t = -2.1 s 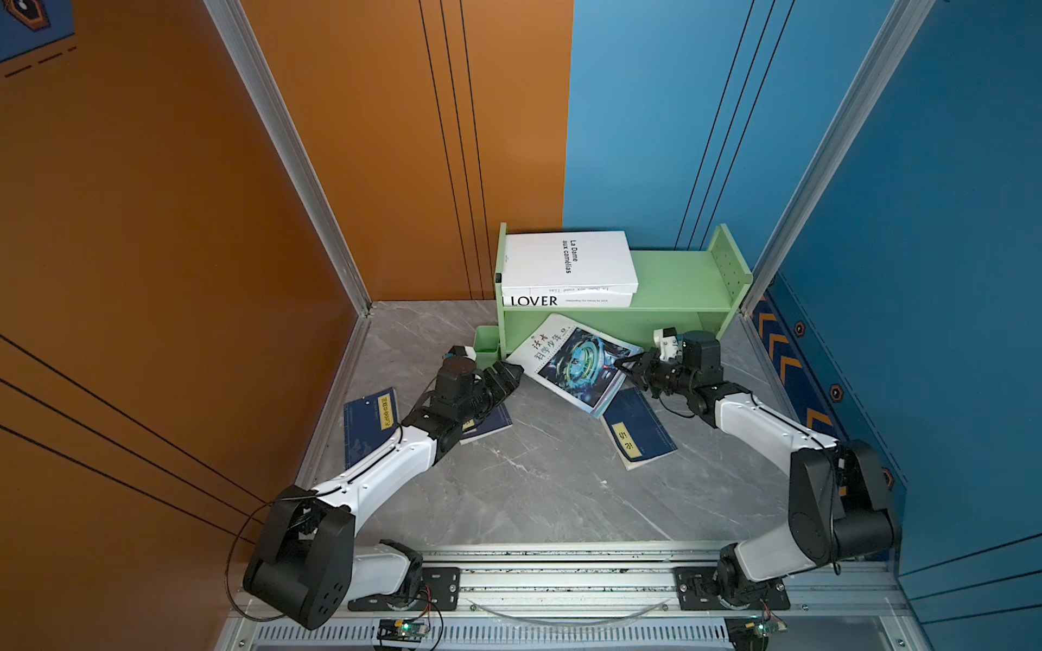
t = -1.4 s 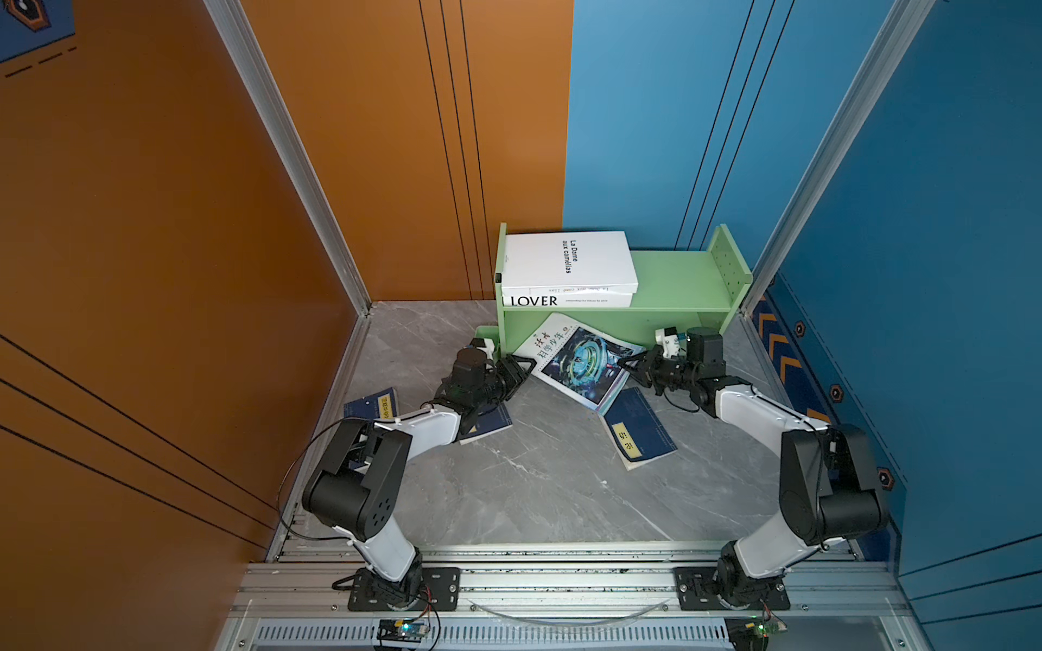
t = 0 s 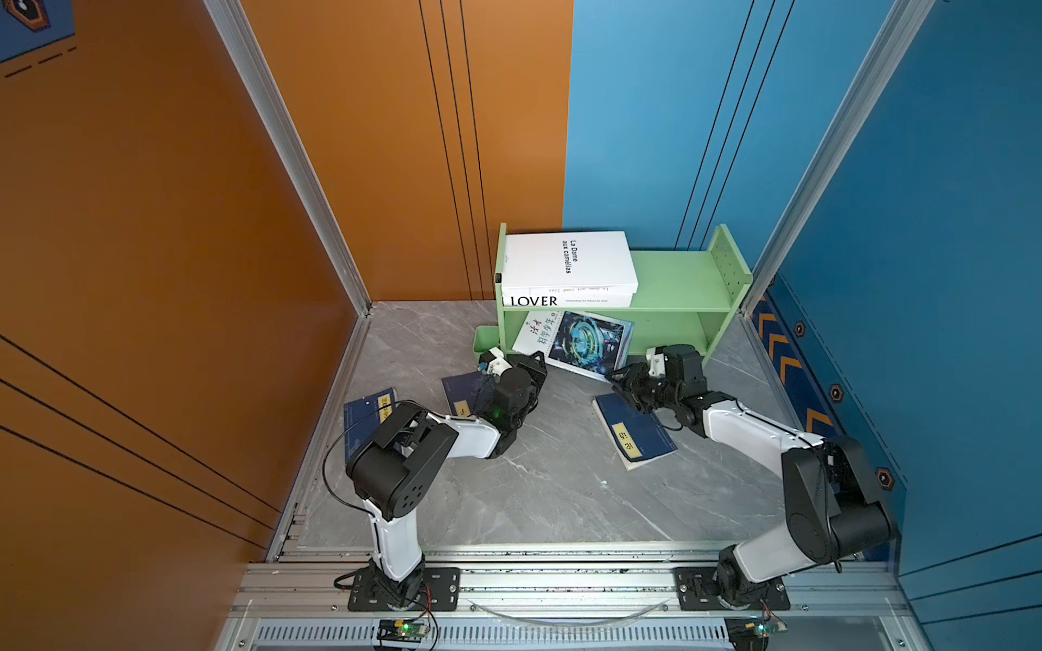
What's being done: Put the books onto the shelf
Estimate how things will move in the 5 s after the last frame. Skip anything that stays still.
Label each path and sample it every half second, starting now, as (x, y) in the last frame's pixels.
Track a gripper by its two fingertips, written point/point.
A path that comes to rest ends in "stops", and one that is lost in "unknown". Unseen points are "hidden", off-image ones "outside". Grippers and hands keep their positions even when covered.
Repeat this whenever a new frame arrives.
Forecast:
white book with blue swirl cover: (573, 345) (567, 340) (563, 335) (566, 328) stops
robot's left gripper: (541, 354)/(541, 353) (538, 354)/(539, 353) (537, 354)/(537, 353) (513, 360)/(526, 335) (424, 395)/(449, 366) (412, 419)/(437, 388) (415, 425)/(440, 393) (416, 427)/(441, 395) (419, 432)/(443, 400) stops
robot's right gripper: (606, 376)/(613, 387) (608, 374)/(611, 381) (611, 365)/(611, 367) (618, 352)/(618, 353) (612, 342)/(613, 343) (611, 344)/(612, 345) (608, 344)/(608, 345) (608, 342)/(608, 343) (614, 345)/(614, 347) (609, 342)/(609, 343) (608, 334)/(613, 345)

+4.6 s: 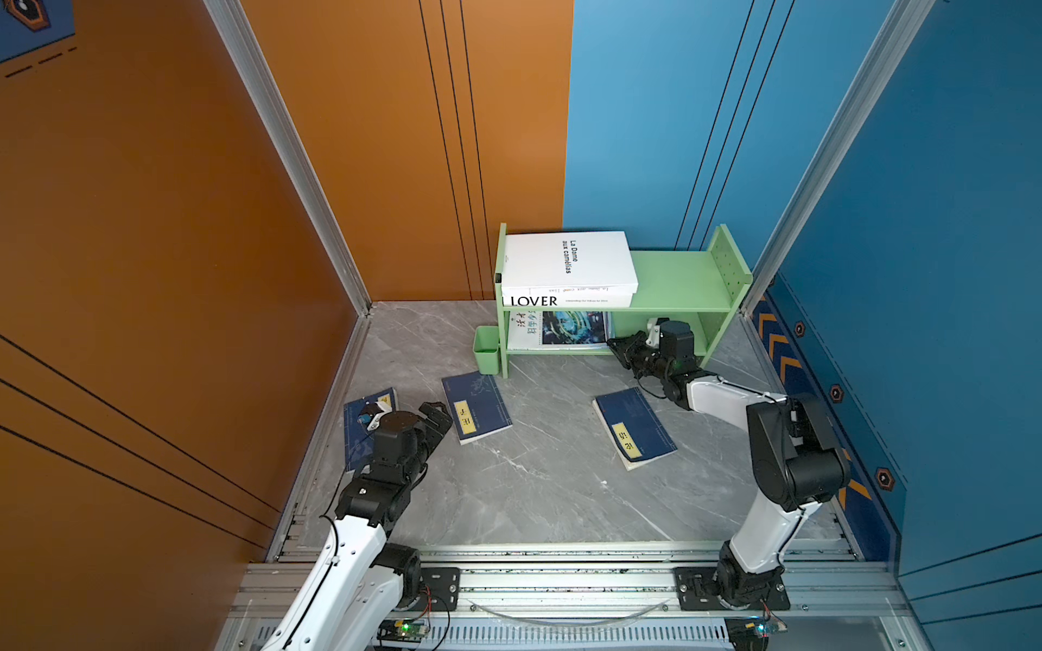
robot's left gripper: (419, 437)/(443, 405) (419, 438)/(442, 406) (421, 439)/(445, 407) (466, 438)/(497, 416) (565, 431)/(600, 423) (600, 431)/(631, 423) (596, 418)/(622, 406) (592, 410)/(614, 396) (599, 415)/(620, 400) (597, 416)/(618, 401) (584, 418)/(606, 403)
robot's right gripper: (609, 342)/(609, 343) (608, 332)/(614, 345) (620, 344)/(630, 358) (628, 382)/(660, 399) (646, 406)/(679, 426) (639, 413)/(670, 430) (628, 408)/(646, 427) (621, 409)/(631, 428) (621, 400)/(628, 413) (630, 416)/(635, 423) (634, 417)/(636, 419)

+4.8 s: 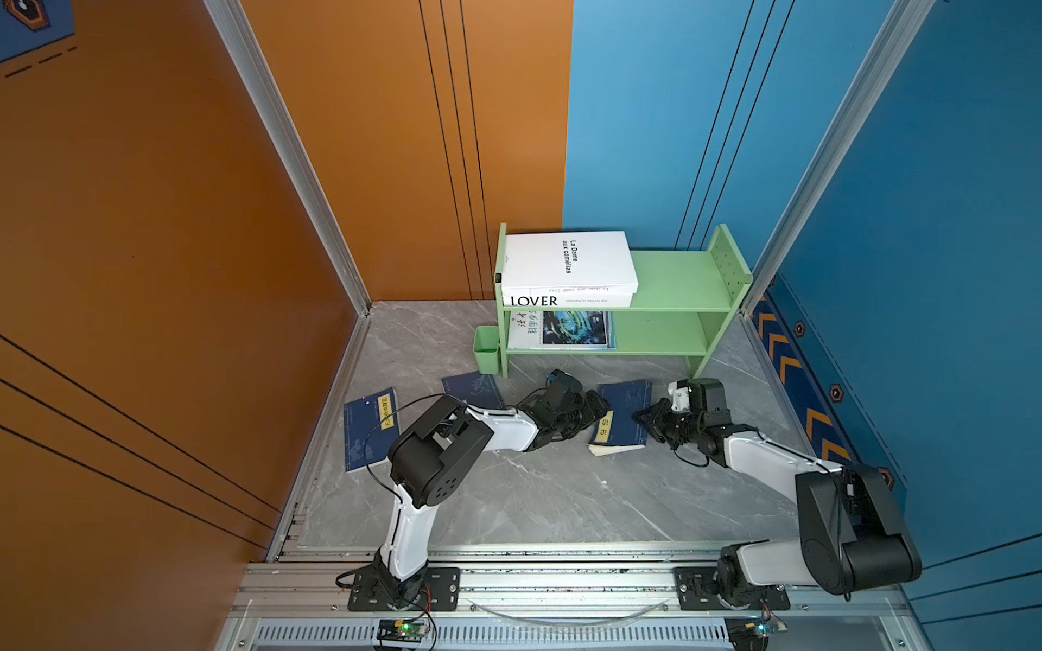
navy book with yellow label: (620, 417) (638, 395) (656, 374) (655, 358) (651, 359) (624, 364) (600, 371) (599, 377) (603, 373) (599, 358) (579, 336)
robot's left gripper: (587, 418)/(609, 404) (584, 404)/(606, 390) (565, 397)/(587, 380) (605, 404)/(622, 380) (630, 383)/(631, 370) (615, 374)/(615, 371) (577, 379)/(577, 376) (580, 383)/(580, 381) (574, 377)/(575, 369) (491, 349)/(503, 332) (433, 395)/(457, 375)
robot's right gripper: (633, 417)/(635, 420) (638, 410)/(640, 412) (671, 377)/(672, 380) (658, 365)/(659, 368) (654, 366)/(655, 368) (644, 358)/(649, 372) (635, 366)/(643, 383) (629, 379)/(632, 387) (631, 380)/(632, 382) (621, 366)/(622, 368) (600, 346)/(601, 349)

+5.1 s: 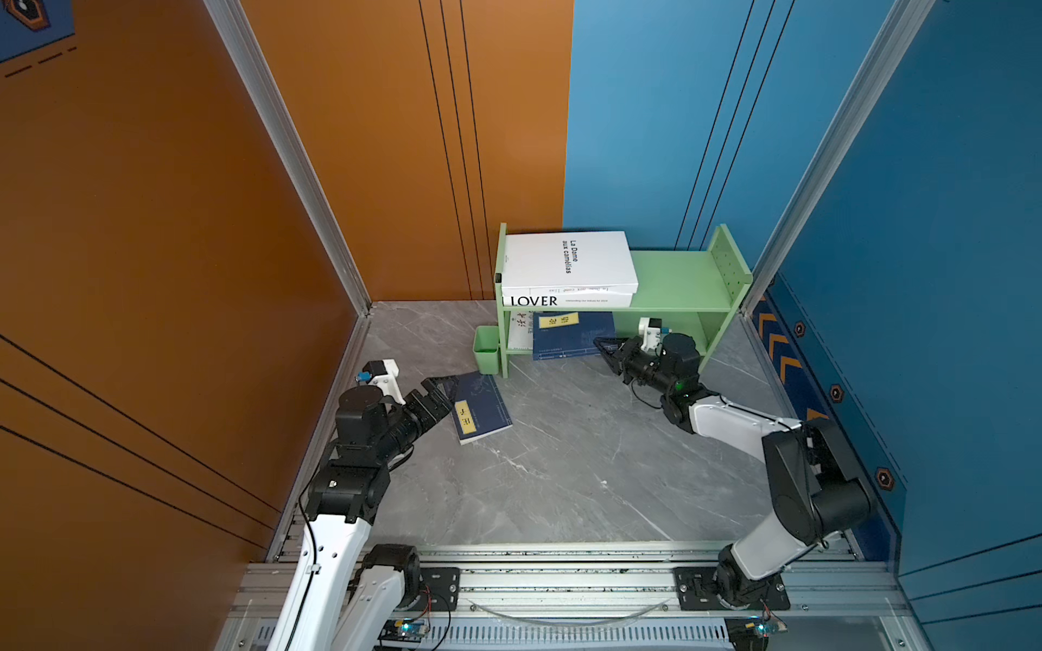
navy book with yellow label: (575, 332) (562, 324) (553, 321) (551, 321) (550, 321) (551, 323) (556, 325) (570, 326) (582, 327) (573, 327) (559, 326)
robot's left gripper: (433, 400)/(457, 379) (430, 410)/(455, 389) (432, 419)/(456, 398) (433, 423)/(457, 402) (433, 424)/(457, 402) (433, 425)/(457, 402) (434, 429)/(457, 406) (435, 430)/(458, 407) (459, 424)/(484, 406) (492, 390)/(518, 372) (489, 380)/(515, 359)
robot's right gripper: (595, 341)/(596, 343) (578, 335)/(578, 337) (567, 328)/(567, 330) (566, 328)/(567, 331) (564, 327)/(568, 333) (563, 327)/(571, 338) (569, 329)/(580, 339) (581, 334)/(583, 338) (612, 326)/(614, 330) (583, 331)/(584, 335) (578, 324)/(580, 328)

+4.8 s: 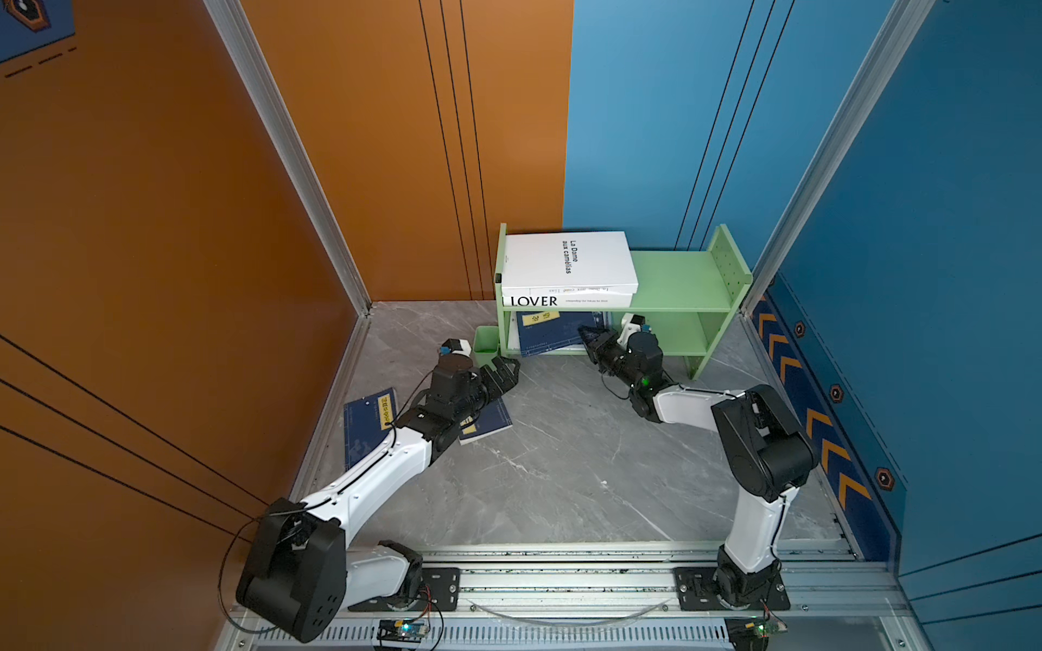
robot's left gripper: (491, 383)/(518, 363) (487, 371)/(513, 350) (491, 372)/(516, 351) (490, 365)/(514, 345) (491, 367)/(516, 346) (491, 365)/(515, 344) (490, 369)/(514, 346) (491, 358)/(516, 337) stops

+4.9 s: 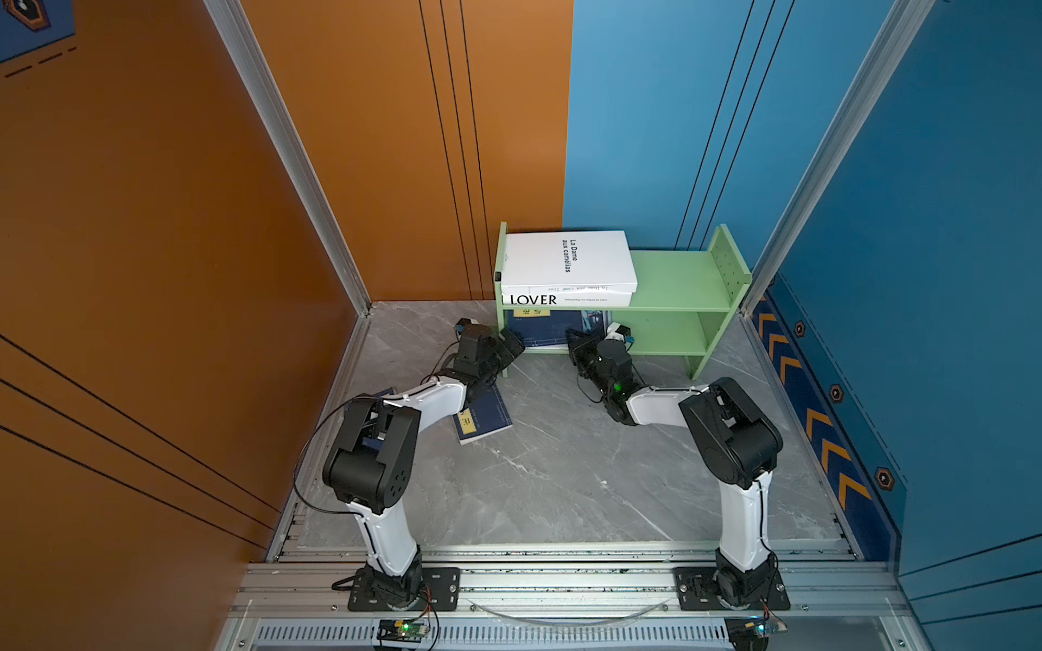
robot's left gripper: (497, 358)/(520, 335) (499, 357)/(522, 335) (499, 358)/(522, 336) (499, 357)/(521, 335) (499, 357)/(521, 335) (497, 359)/(519, 337) (495, 364)/(516, 348) (482, 373)/(507, 359) (470, 381)/(496, 365) stops
robot's right gripper: (569, 331)/(569, 333) (569, 331)/(569, 333) (569, 331)/(569, 334) (570, 323)/(576, 336) (589, 325)/(600, 337) (590, 329)/(602, 340) (591, 343)/(606, 355) (595, 345)/(609, 357) (604, 345)/(617, 359) (614, 340)/(627, 352) (608, 340)/(624, 351)

